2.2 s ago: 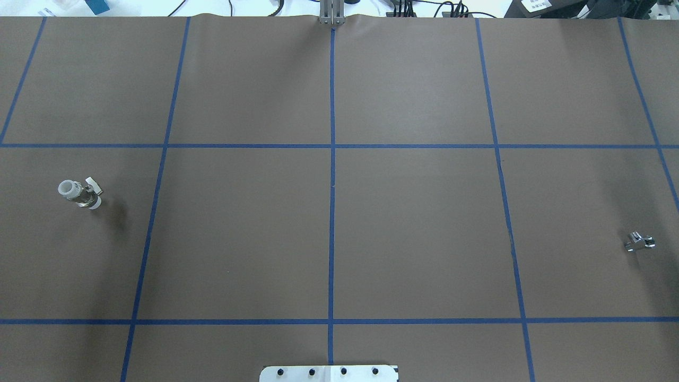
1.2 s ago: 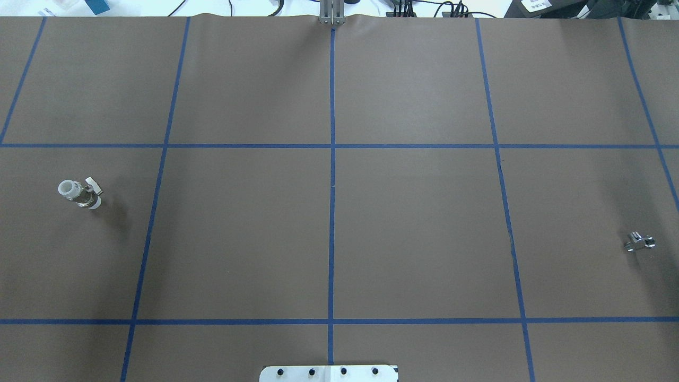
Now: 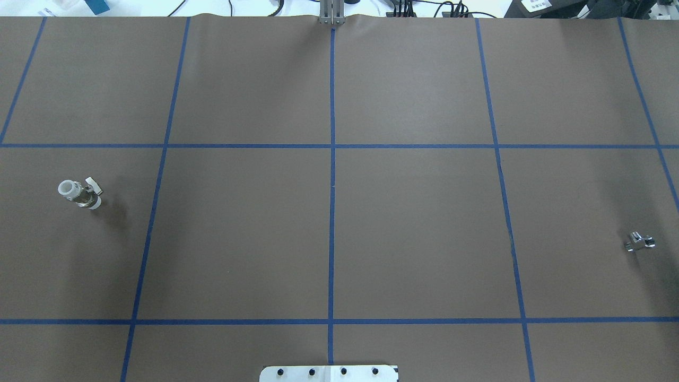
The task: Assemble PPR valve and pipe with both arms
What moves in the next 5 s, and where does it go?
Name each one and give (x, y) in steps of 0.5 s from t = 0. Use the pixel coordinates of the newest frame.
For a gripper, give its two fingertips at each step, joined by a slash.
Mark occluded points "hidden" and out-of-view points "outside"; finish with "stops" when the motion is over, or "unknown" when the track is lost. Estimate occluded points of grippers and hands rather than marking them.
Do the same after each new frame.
white PPR valve: (81, 194) (81, 194) (81, 194) (81, 194) (81, 194) (81, 194) (84, 193) (107, 180) (176, 179) (261, 184) (308, 175)
robot's left gripper: outside outside (13, 151)/(48, 165) (62, 175)/(97, 189) (62, 182)/(97, 196) (70, 188)/(94, 198) (77, 189)/(94, 195) (98, 179)/(116, 180) (148, 166)/(167, 161) (257, 184)/(275, 177) (308, 174)/(326, 167)

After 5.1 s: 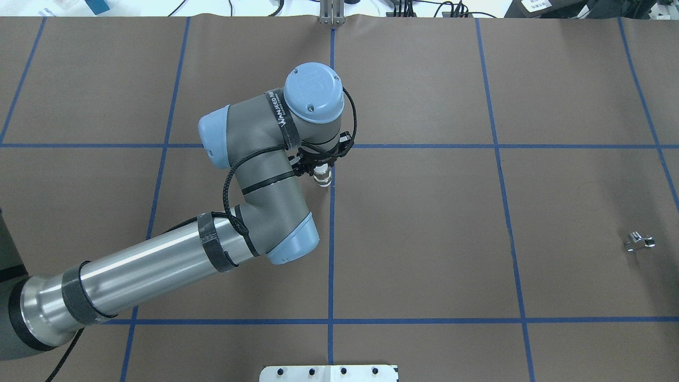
white PPR valve: (321, 173) (326, 178) (330, 182) stops
robot's left gripper: (313, 174)/(330, 166) (321, 179)/(339, 172) (322, 184)/(340, 177) (318, 189)/(345, 180) (313, 184)/(353, 174) (267, 171)/(313, 167) (131, 130)/(181, 141) outside/(8, 104) outside outside outside
robot's right gripper: outside outside outside outside outside outside outside (665, 176)/outside (664, 217)/outside (662, 237)/outside (634, 242)/(666, 228)

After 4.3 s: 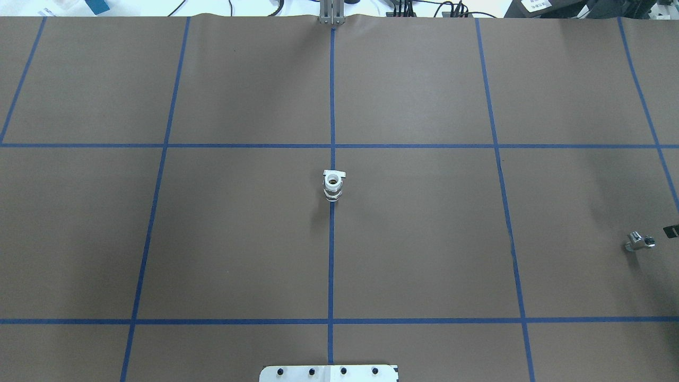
small chrome pipe fitting: (640, 242) (640, 242) (640, 242) (640, 242) (640, 242) (624, 228) (601, 206) (570, 177) (507, 138) (426, 134) (370, 145)
robot's right gripper: (666, 234)/outside (641, 240)/(674, 225) (633, 245)/(662, 232) (635, 247)/(659, 235) (634, 247)/(654, 237) (636, 244)/(645, 239) (616, 228)/(625, 223) (565, 179)/(574, 177) (506, 133)/(518, 132) (415, 132)/(428, 133) (350, 150)/(363, 153)

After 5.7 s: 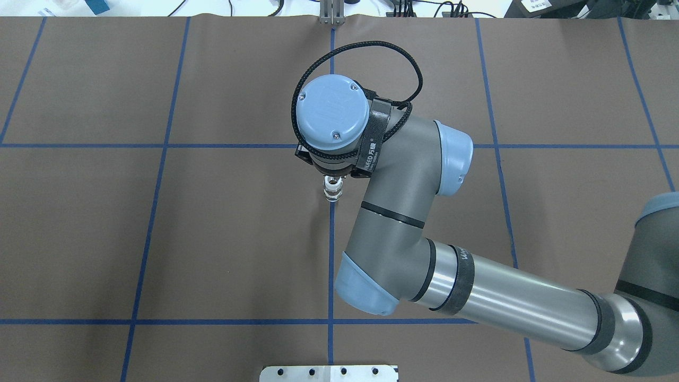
robot's right gripper: (329, 169)/(341, 172) (326, 167)/(339, 170) (326, 165)/(338, 168) (325, 167)/(337, 171) (324, 168)/(336, 171) (326, 169)/(338, 173) (327, 172)/(339, 176) (327, 173)/(339, 176) (315, 171)/(349, 178) (313, 158)/(357, 166) (369, 106)/(415, 112)

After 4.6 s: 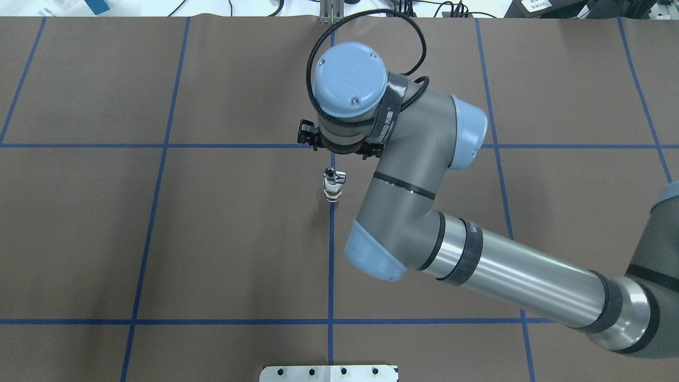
robot's right gripper: (317, 148)/(361, 156) (394, 97)/(441, 101) (526, 75)/(572, 66) (643, 108)/outside outside outside outside outside outside outside outside

